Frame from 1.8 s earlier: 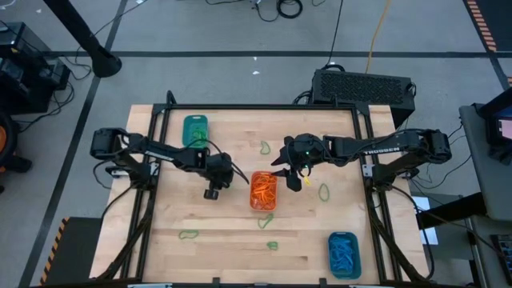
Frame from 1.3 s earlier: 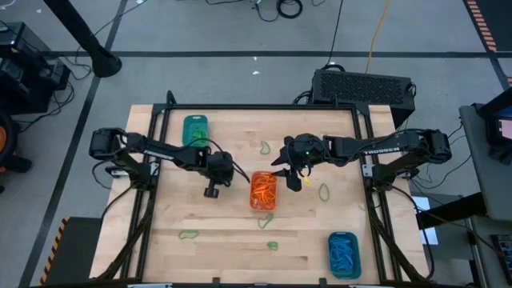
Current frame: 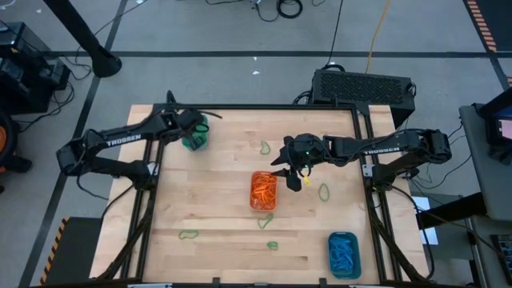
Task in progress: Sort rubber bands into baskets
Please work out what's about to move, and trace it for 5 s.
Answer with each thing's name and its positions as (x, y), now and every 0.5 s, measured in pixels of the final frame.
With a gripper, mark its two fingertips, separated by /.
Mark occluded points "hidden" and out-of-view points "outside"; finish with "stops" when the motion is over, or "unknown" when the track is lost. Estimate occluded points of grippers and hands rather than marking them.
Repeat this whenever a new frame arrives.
robot's left gripper: (191, 125)/(191, 125) (187, 120)/(191, 125) (222, 156)/(223, 161) (244, 186)/(242, 193) (252, 197)/(249, 205) (245, 210)/(242, 217) (246, 213)/(242, 220) (252, 230)/(247, 237) (256, 217)/(254, 224) stops
robot's right gripper: (271, 174)/(271, 165) (271, 174)/(271, 165) (271, 174)/(271, 165) (280, 196)/(279, 188) (281, 239)/(277, 230) (274, 248)/(270, 239) (273, 249)/(273, 249) (261, 234)/(261, 234) (257, 221)/(257, 221) (257, 218)/(257, 218) (257, 217)/(257, 217)

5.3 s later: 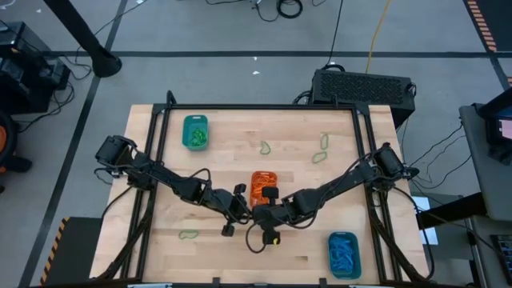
green rubber band: hidden hidden hidden (226, 165) hidden hidden (198, 138) hidden hidden (198, 135) (198, 135)
green rubber band: (324, 142) (324, 142) (324, 142) (324, 142) hidden hidden hidden (282, 141) (271, 157) (264, 169) (263, 169)
robot's left gripper: (254, 216)/(254, 219) (253, 215)/(253, 215) (245, 197)/(245, 197) (214, 146)/(214, 146) (200, 126)/(200, 126) (198, 130)/(199, 131) (192, 123)/(196, 129) (229, 139)/(229, 145) (254, 159)/(251, 167) (264, 167)/(261, 175) (262, 173)/(262, 173)
robot's right gripper: (257, 217)/(257, 216) (260, 218)/(259, 210) (277, 208)/(276, 198) (304, 174)/(305, 165) (318, 150)/(324, 144) (320, 150)/(326, 146) (323, 146)/(323, 146) (292, 139)/(292, 139) (271, 161)/(271, 161) (265, 173)/(265, 173) (265, 173)/(265, 173)

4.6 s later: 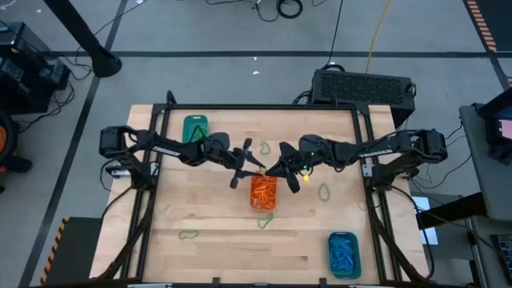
robot's left gripper: (265, 168)/(262, 176) (263, 171)/(262, 172) (238, 143)/(238, 143) (203, 126)/(203, 126) (200, 129)/(200, 129) (196, 128)/(200, 134) (207, 120)/(211, 126) (230, 149)/(229, 156) (238, 159)/(238, 166) stops
robot's right gripper: (265, 174)/(265, 174) (265, 173)/(265, 173) (271, 154)/(273, 149) (266, 147)/(270, 141) (258, 148)/(263, 142) (260, 149)/(263, 144) (261, 140)/(261, 140) (262, 146)/(262, 146) (267, 150)/(270, 146) (266, 152)/(271, 145) (271, 145)/(271, 145)

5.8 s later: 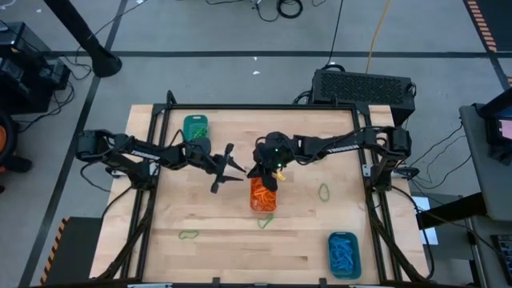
green rubber band: (249, 171) (248, 171) (246, 171) (240, 167) (232, 162) hidden (200, 131) (200, 130) hidden hidden (198, 132)
robot's left gripper: (246, 172)/(243, 180) (247, 173)/(244, 180) (247, 172)/(245, 179) (246, 173)/(246, 173) (221, 143)/(221, 143) (196, 129)/(196, 129) (191, 124)/(193, 127) (190, 122)/(195, 128) (194, 135)/(199, 141) (210, 166)/(211, 174) (224, 174)/(222, 183)
robot's right gripper: (247, 175)/(247, 175) (246, 179)/(246, 179) (244, 178)/(244, 178) (244, 176)/(244, 172) (252, 164)/(254, 156) (253, 163)/(254, 156) (254, 166)/(256, 159) (263, 157)/(266, 150) (289, 153)/(293, 146) (308, 159)/(313, 153) (313, 164)/(318, 160)

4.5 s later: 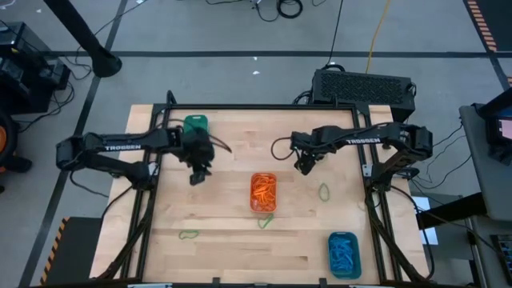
green rubber band: (319, 158) hidden hidden (262, 166) (259, 176) (258, 177) (261, 172) hidden hidden hidden hidden
robot's left gripper: (210, 166)/(211, 174) (224, 174)/(222, 183) (232, 173)/(230, 182) (239, 162)/(238, 172) (252, 167)/(250, 176) (260, 172)/(258, 182) (259, 176)/(259, 177) (234, 151)/(234, 151) (195, 127)/(195, 127) (192, 125)/(194, 129) (187, 127)/(189, 134)
robot's right gripper: (308, 159)/(313, 153) (313, 164)/(318, 160) (295, 153)/(295, 153) (262, 168)/(262, 168) (257, 176)/(257, 176) (257, 176)/(257, 176) (257, 174)/(257, 172) (269, 176)/(270, 169) stops

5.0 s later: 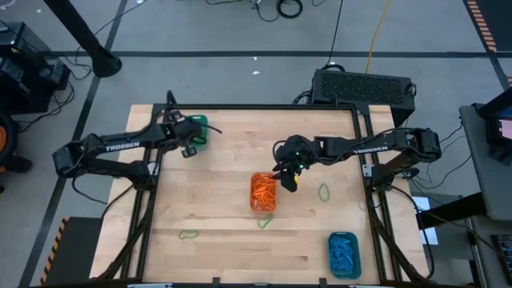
green rubber band: (266, 221) (266, 221) (266, 221) (266, 221) (265, 221) (265, 223) (265, 224) hidden hidden (199, 140) (200, 139)
robot's left gripper: (187, 127)/(189, 134) (194, 133)/(195, 140) (231, 187)/(228, 195) (253, 226)/(249, 233) (262, 224)/(259, 230) (261, 225)/(259, 228) (260, 226)/(260, 226) (218, 177)/(218, 177) (197, 138)/(197, 138) (195, 135)/(195, 135) (195, 133)/(197, 139)
robot's right gripper: (272, 177)/(273, 171) (273, 178)/(274, 172) (273, 178)/(274, 172) (273, 179)/(274, 172) (275, 189)/(275, 183) (275, 189)/(275, 182) (275, 189)/(276, 182) (290, 191)/(290, 184) (308, 195)/(310, 189) (315, 194)/(318, 187) (321, 195)/(324, 189)

